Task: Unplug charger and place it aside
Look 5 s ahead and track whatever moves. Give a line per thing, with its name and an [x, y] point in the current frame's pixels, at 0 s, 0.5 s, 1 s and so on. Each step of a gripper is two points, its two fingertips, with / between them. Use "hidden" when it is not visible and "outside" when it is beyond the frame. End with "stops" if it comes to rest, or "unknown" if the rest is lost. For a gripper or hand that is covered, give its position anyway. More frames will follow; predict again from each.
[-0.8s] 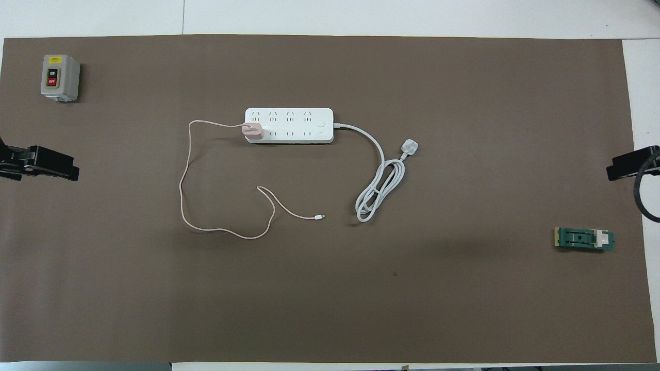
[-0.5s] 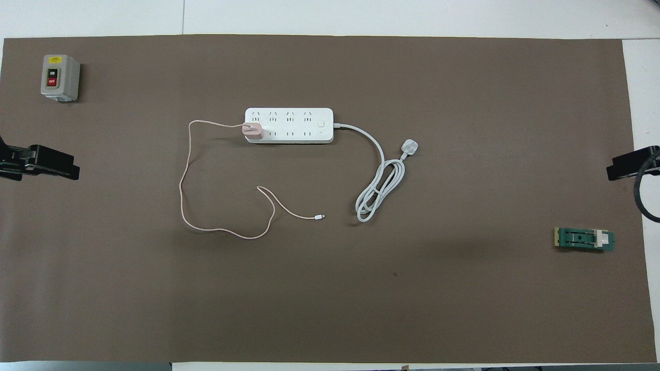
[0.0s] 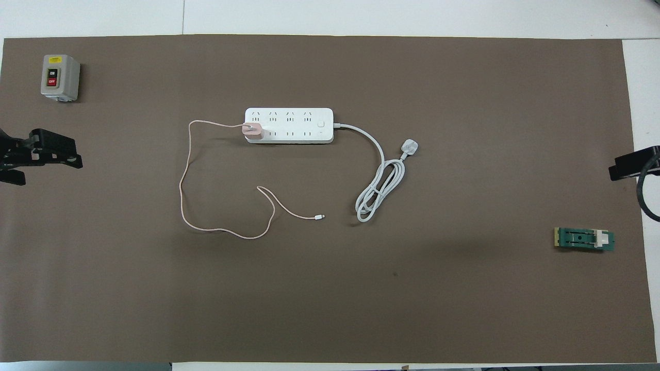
robot's left gripper: [75, 163]/[21, 178] [111, 143]/[72, 183] [189, 113]/[176, 157] [235, 103]/[232, 142] [246, 107]/[244, 145] [258, 117]/[257, 152] [252, 114]/[251, 149] [251, 117]/[251, 148] [253, 126]/[252, 138] stops
robot's right gripper: outside/[615, 173] [612, 182]/[560, 168] [460, 175]/[434, 138] [356, 168]/[347, 129] [310, 155]/[311, 120] [306, 130]/[308, 95] [308, 138]/[306, 103] [310, 139]/[307, 104] [313, 143]/[309, 109] stops

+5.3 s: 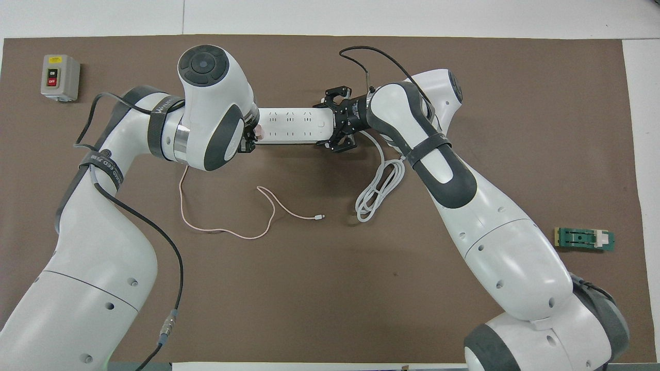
pink charger with cable: [253, 130] [249, 128] hidden hidden hidden [119, 172] [128, 175] stops
robot's left gripper: [253, 126]/[252, 138] [248, 123]/[247, 135] [245, 131]/[239, 143] [199, 152]/[187, 159] [145, 165]/[131, 167] [128, 172]/[112, 173] [94, 171]/[54, 173] [36, 154]/outside [42, 158]/outside [61, 164]/[8, 169] [68, 172]/[15, 172]
robot's right gripper: [317, 142]/[314, 110] [317, 142]/[314, 110] [317, 142]/[314, 110] [311, 143]/[308, 109] [322, 136]/[319, 100] [389, 141]/[381, 102] [479, 153]/[456, 114] [576, 150]/[535, 127] outside/[611, 139] outside/[658, 168] outside/[644, 169]

